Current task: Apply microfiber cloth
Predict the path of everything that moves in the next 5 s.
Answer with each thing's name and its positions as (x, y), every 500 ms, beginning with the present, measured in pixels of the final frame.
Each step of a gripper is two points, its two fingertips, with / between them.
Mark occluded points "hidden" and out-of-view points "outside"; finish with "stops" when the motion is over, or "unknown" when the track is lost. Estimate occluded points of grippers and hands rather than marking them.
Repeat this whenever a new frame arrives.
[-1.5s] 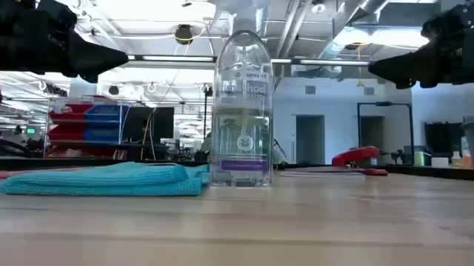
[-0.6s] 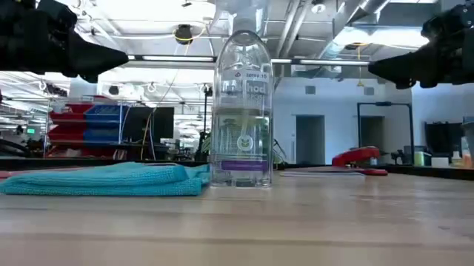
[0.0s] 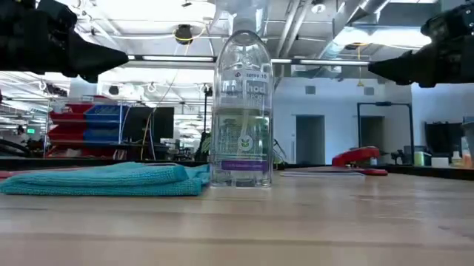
clear spray bottle: (242, 96) (242, 96) (242, 96) (242, 96) (242, 96) (242, 96) (243, 96) (257, 94) (322, 86) (387, 78) (419, 76)
left gripper: (129, 58)/(127, 56) (154, 58)/(153, 54) (179, 57)/(180, 51) (187, 65)/(190, 56) (205, 58)/(213, 43) (221, 47)/(232, 29) (233, 28)/(242, 15) (241, 12)/(248, 3) outside outside outside

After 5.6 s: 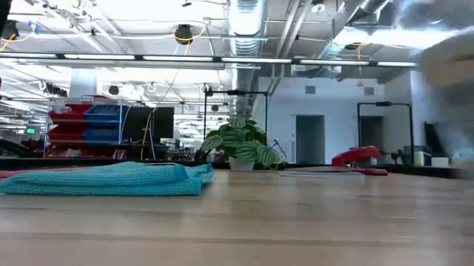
clear spray bottle: (458, 74) (454, 55) (427, 85) (339, 86) (324, 89) (325, 88) (333, 85) (376, 80) (433, 74) hidden hidden

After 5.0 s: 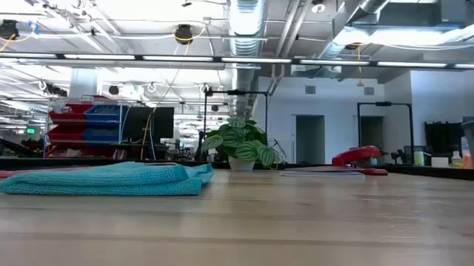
turquoise microfiber cloth: (111, 180) (111, 180) (111, 180) (111, 180) (115, 180) (126, 179) (128, 179) (137, 178) (167, 179) stops
smartphone in pink case: (48, 173) (48, 173) (48, 173) (48, 173) hidden hidden hidden hidden hidden hidden (181, 143)
left gripper: outside (221, 18)/(231, 9) (128, 89)/(133, 89) (40, 147)/(45, 146) (87, 157)/(95, 157) (130, 133)/(138, 132) (91, 158)/(107, 157) (89, 170)/(123, 167) (118, 170)/(154, 164) (122, 170)/(157, 163) (133, 164)/(163, 155)
right gripper: outside outside (283, 32)/(287, 33) (278, 107)/(282, 110) (273, 92)/(278, 96) (230, 99)/(239, 107) (182, 128)/(197, 142) (159, 154)/(184, 164) (159, 153)/(192, 164) (161, 157)/(194, 163) (172, 143)/(186, 150)

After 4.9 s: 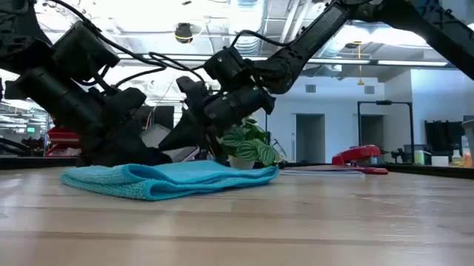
turquoise microfiber cloth: (168, 180) (168, 180) (168, 180) (168, 180) (168, 180) (168, 180) (168, 180) (181, 180) (224, 180) (248, 180) (248, 180)
smartphone in pink case: (169, 147) (230, 129) (232, 35) (233, 35) (233, 35) (228, 45) (173, 28) (174, 74) (185, 95) (206, 97) (230, 97)
left gripper: (137, 169)/(172, 160) (117, 142)/(127, 135) (151, 33)/(150, 20) (179, 28)/(188, 10) (207, 23)/(226, 0) (221, 24)/(227, 16) (167, 0)/(176, 0) (176, 42)/(183, 41) (190, 64)/(196, 61) (209, 67)/(216, 64) (231, 67)/(238, 64)
right gripper: (159, 148)/(175, 150) (227, 125)/(230, 151) (230, 41)/(241, 59) (231, 37)/(242, 58) (232, 34)/(243, 58) (225, 50)/(241, 85) (224, 129)/(237, 134) (225, 158)/(238, 162) (265, 154)/(273, 158) outside outside

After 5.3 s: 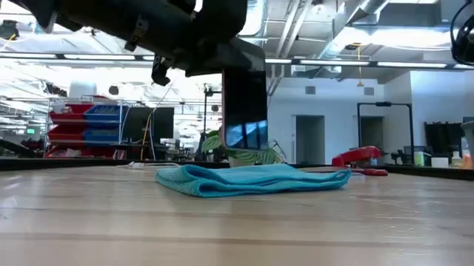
clear spray bottle: hidden hidden hidden hidden hidden hidden (463, 96) (447, 86) (432, 89) (428, 89) (416, 89)
turquoise microfiber cloth: (248, 180) (248, 180) (248, 180) (248, 180) (248, 180) (246, 179) (237, 178) (225, 177) stops
smartphone in pink case: (245, 97) (255, 84) (266, 83) (276, 84) (276, 86) (257, 105) (236, 120) (223, 122) stops
left gripper: (244, 67)/(251, 64) (254, 58)/(261, 55) (266, 54)/(273, 51) (276, 52)/(284, 50) (277, 52)/(284, 50) (258, 77)/(267, 75) (235, 96)/(244, 94) (220, 100)/(230, 98) stops

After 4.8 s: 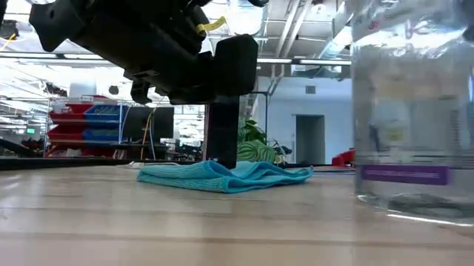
clear spray bottle: (418, 89) (414, 89) (414, 89) (412, 89) (409, 89) (394, 89) (380, 89) (377, 89) (390, 90) (395, 90) (395, 90)
turquoise microfiber cloth: (224, 177) (225, 177) (231, 178) (238, 179) stops
smartphone in pink case: (222, 122) (224, 121) (233, 107) (242, 73) (243, 70) (254, 55) (265, 40) (275, 35) stops
left gripper: (220, 100)/(230, 98) (222, 99)/(232, 98) (231, 88)/(242, 86) (242, 45)/(251, 44) (241, 41)/(250, 39) (249, 27)/(258, 25) (257, 14)/(266, 11) (264, 7)/(274, 4) stops

